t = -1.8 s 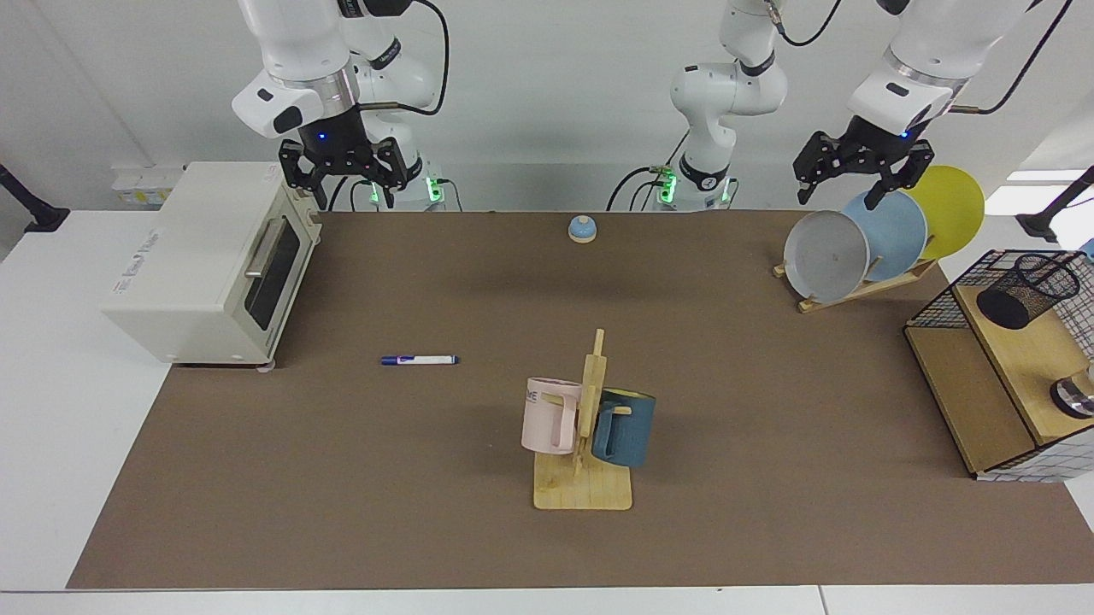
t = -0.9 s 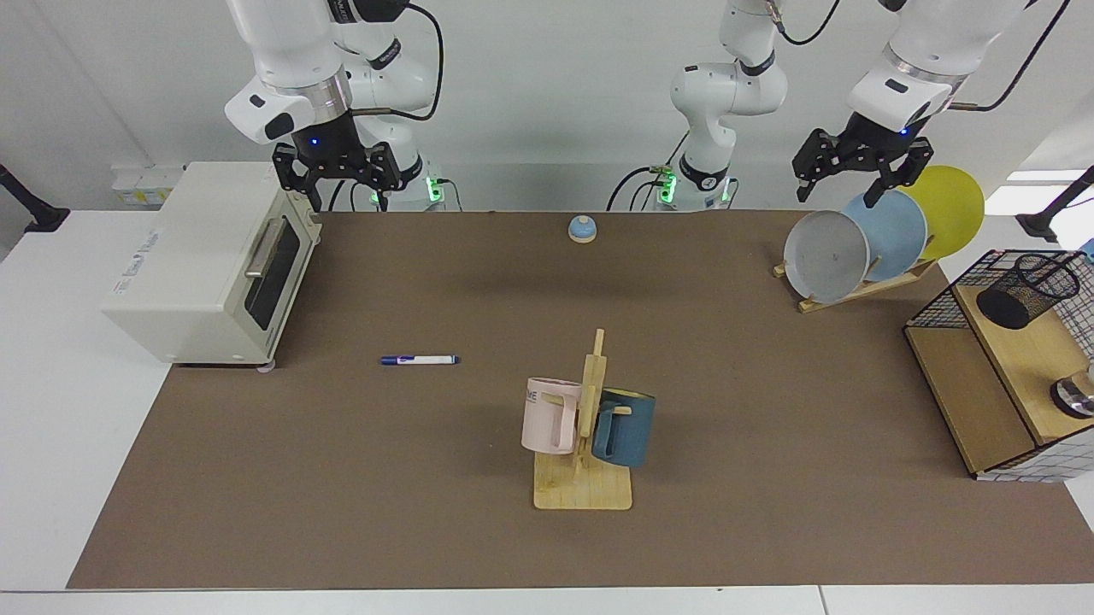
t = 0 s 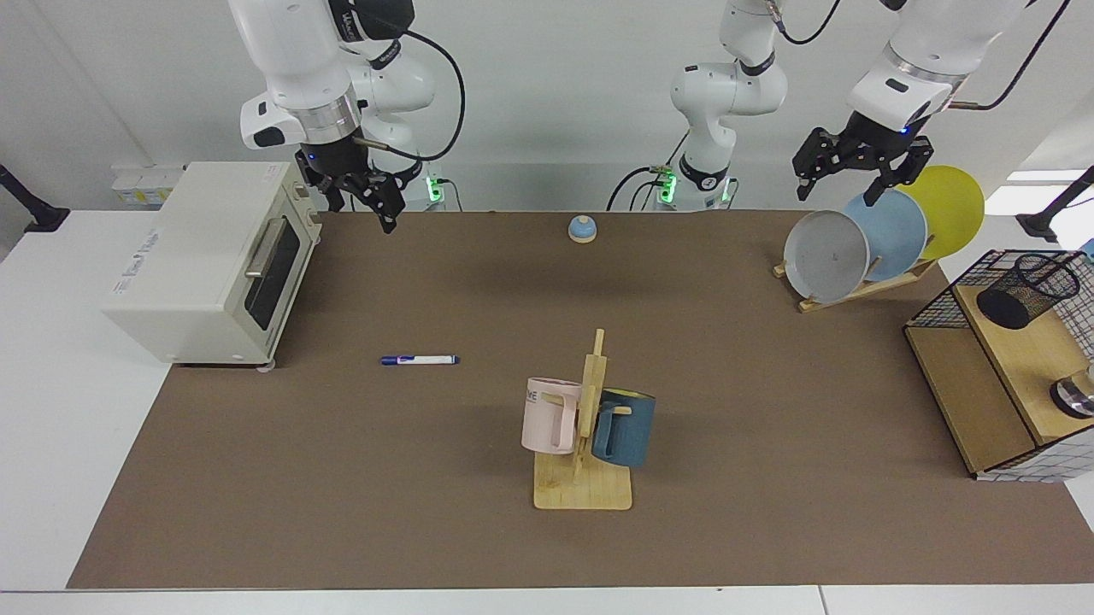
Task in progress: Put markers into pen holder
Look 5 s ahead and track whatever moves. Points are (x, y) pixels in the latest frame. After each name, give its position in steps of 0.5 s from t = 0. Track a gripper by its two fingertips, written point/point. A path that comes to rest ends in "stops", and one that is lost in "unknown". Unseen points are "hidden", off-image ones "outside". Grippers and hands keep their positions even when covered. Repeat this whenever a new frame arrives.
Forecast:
white marker with blue cap: (419, 360) (419, 360) (419, 360) (419, 360) (419, 360) (419, 360) (419, 360) (419, 362) (419, 364) (421, 358) (422, 323)
left gripper: (335, 212)/(388, 232) (366, 245)/(388, 279) (377, 261)/(392, 297) (392, 307)/(400, 340) (399, 345)/(406, 376) (403, 356)/(408, 387) (405, 358)/(410, 386) (407, 361)/(411, 379) (408, 364)/(412, 372) (412, 358)/(415, 367) (414, 322)/(417, 332)

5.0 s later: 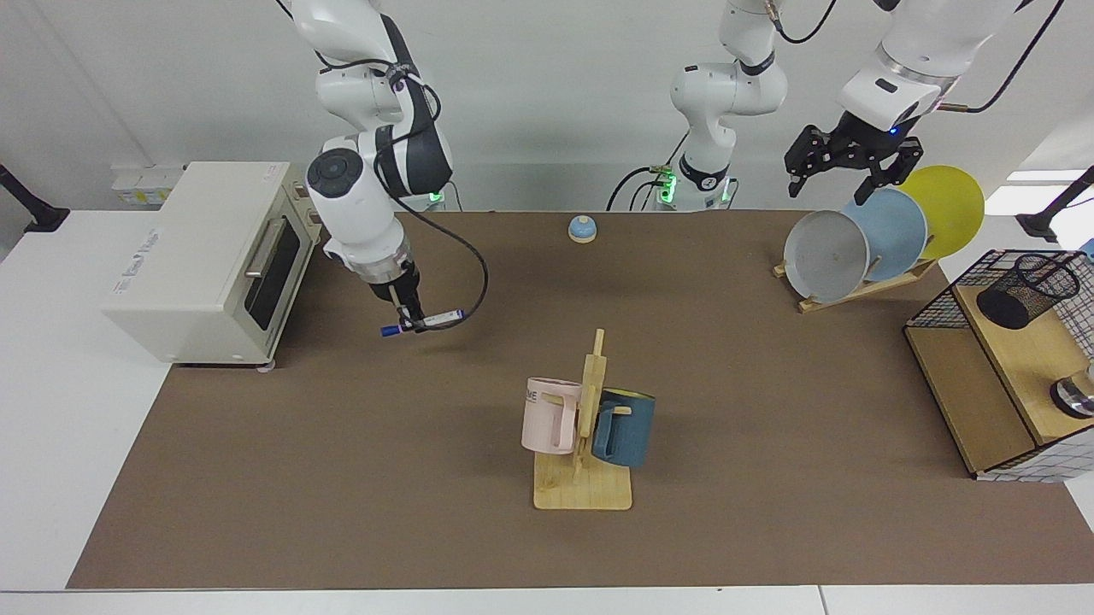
white marker with blue cap: (422, 323) (439, 269) (469, 223) (533, 213) (547, 217) (552, 219) stops
left gripper: (414, 321)/(417, 331) (431, 267)/(435, 278) (462, 222)/(467, 234) (526, 211)/(530, 223) (540, 215)/(544, 227) (545, 217)/(549, 227) stops
right gripper: (793, 195)/(860, 203) (788, 195)/(854, 207) (771, 193)/(834, 212) (709, 186)/(764, 220) (620, 181)/(654, 219) (583, 190)/(607, 224) (579, 203)/(596, 232) (568, 208)/(581, 234) (562, 214)/(568, 237) (563, 221)/(569, 237) (565, 223)/(569, 237)

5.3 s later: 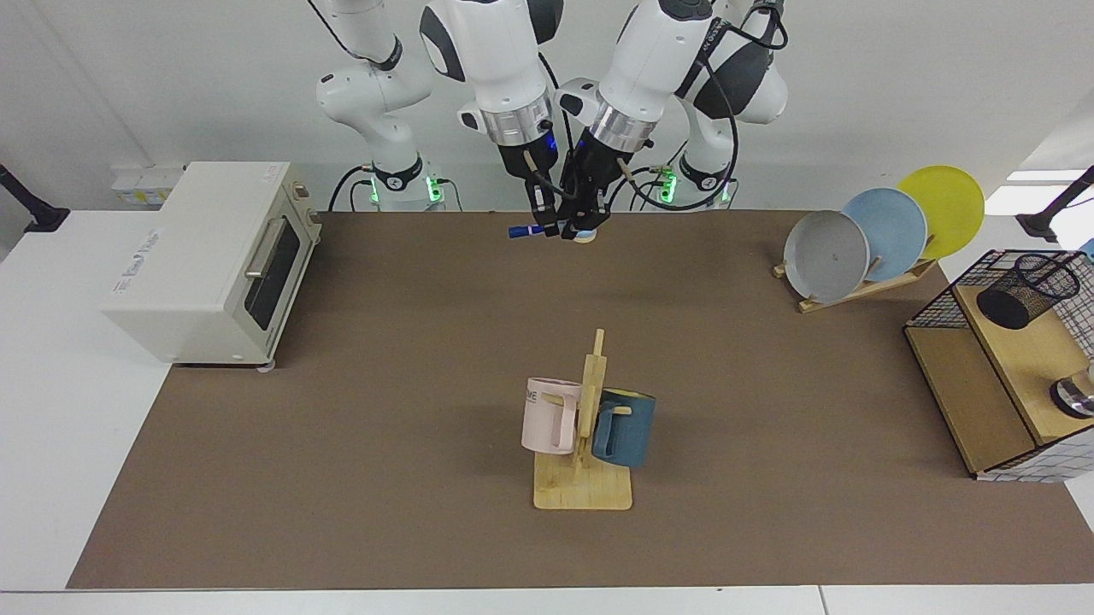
white marker with blue cap: (554, 227) (552, 229) (552, 229) (572, 239) (607, 258) (654, 271) (765, 274) (899, 245) (1003, 215) (1070, 200) (1091, 218)
left gripper: (547, 226)/(550, 236) (547, 226)/(550, 237) (546, 225)/(550, 238) (494, 223)/(515, 241) (411, 222)/(458, 244) (373, 226)/(432, 239) (308, 243)/(373, 248) stops
right gripper: (566, 224)/(569, 237) (566, 224)/(569, 237) (566, 224)/(569, 237) (585, 233)/(590, 247) (619, 249)/(626, 262) (666, 260)/(675, 272) (774, 260)/(786, 268) (909, 226)/(925, 233) (1019, 193)/(1035, 199) (1084, 176)/(1092, 183) outside

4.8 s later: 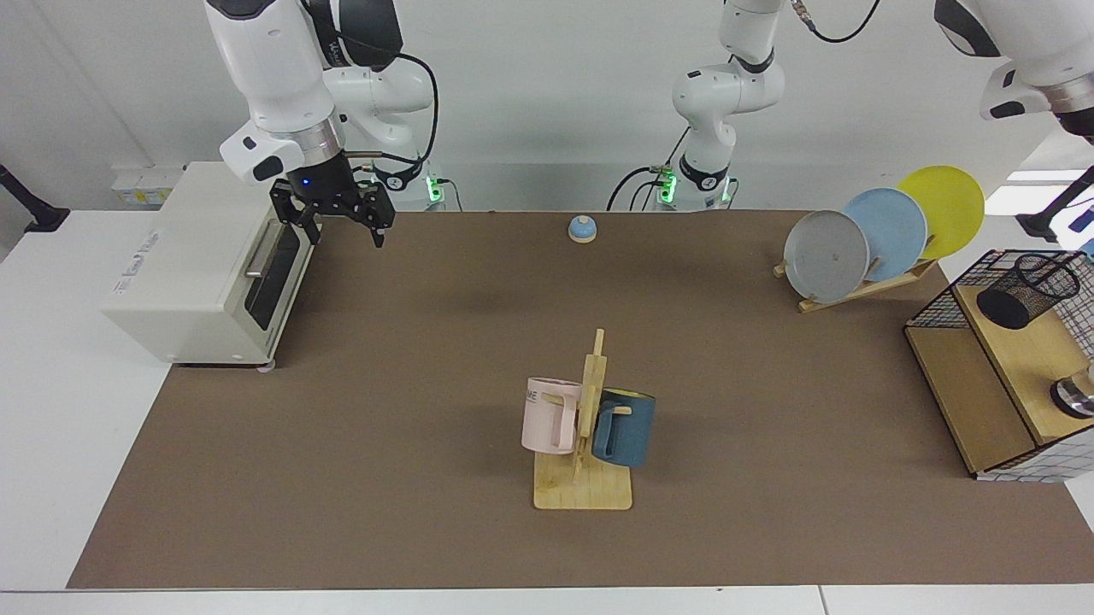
white marker with blue cap: (1091, 214) (1091, 222) hidden hidden hidden (1082, 270) (1066, 276) (1047, 283) stops
right gripper: outside outside outside outside outside outside (1075, 265)/(1087, 273) (1063, 269)/(1075, 279) (1053, 273)/(1065, 283) (1048, 270)/(1069, 287) (1045, 261)/(1084, 286)

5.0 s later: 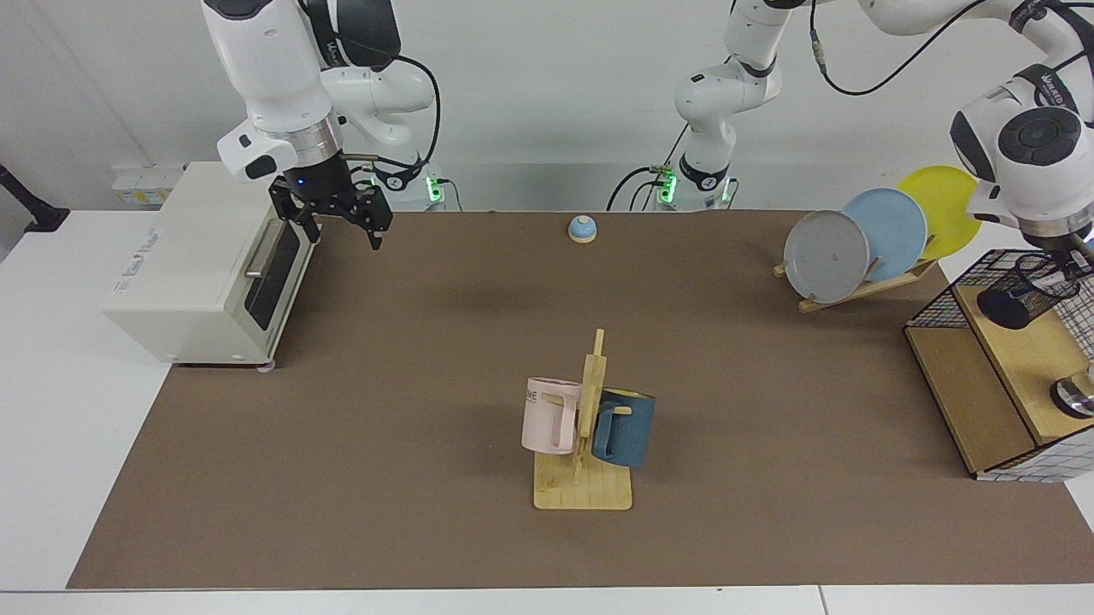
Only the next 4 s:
right gripper: (1044, 261)/(1084, 287) (1056, 250)/(1092, 277) (1060, 243)/(1092, 270) (1038, 209)/(1092, 235) (940, 191)/(1008, 215) (872, 194)/(944, 211) (825, 202)/(895, 213) (814, 208)/(884, 219) (815, 212)/(885, 224)

